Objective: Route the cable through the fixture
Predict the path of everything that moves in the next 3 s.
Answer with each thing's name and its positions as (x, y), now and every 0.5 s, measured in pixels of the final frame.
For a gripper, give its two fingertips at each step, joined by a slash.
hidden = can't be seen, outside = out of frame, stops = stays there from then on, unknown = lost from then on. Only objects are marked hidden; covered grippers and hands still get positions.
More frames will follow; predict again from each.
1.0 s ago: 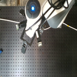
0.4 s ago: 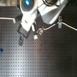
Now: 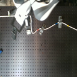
white cable with colored markers: (36, 31) (35, 30) (35, 30) (35, 29) (35, 29) (35, 28) (35, 29)
robot's right gripper: (29, 15)/(29, 15) (26, 13)/(27, 12) (26, 13)/(26, 12) (25, 12)/(26, 12) (25, 11)/(25, 11) (24, 11)/(25, 10) (23, 14)/(24, 14)

